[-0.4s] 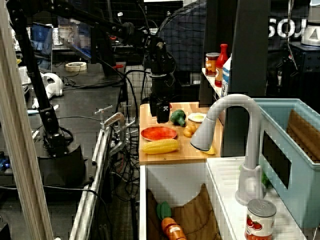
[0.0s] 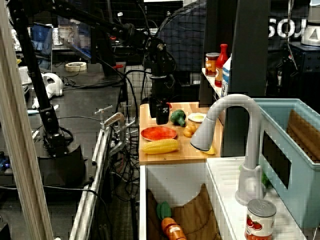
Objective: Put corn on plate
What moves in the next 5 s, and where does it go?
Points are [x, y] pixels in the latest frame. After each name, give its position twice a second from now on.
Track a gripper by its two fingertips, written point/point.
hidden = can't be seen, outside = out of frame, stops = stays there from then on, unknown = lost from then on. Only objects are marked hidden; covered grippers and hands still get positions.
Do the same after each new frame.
yellow corn cob: [161, 146] [161, 146] [161, 146] [165, 136] [172, 119] [180, 102] [171, 102] [152, 108] [149, 115] [154, 119] [155, 126]
black robot gripper: [162, 124]/[154, 118] [165, 134]/[158, 126] [168, 144]/[161, 135] [174, 137]/[168, 129] [182, 120]/[177, 113] [189, 102]/[186, 97] [179, 102]/[177, 98] [160, 108]/[158, 104] [157, 115]/[154, 110] [162, 119]/[159, 115] [164, 121]/[158, 116]

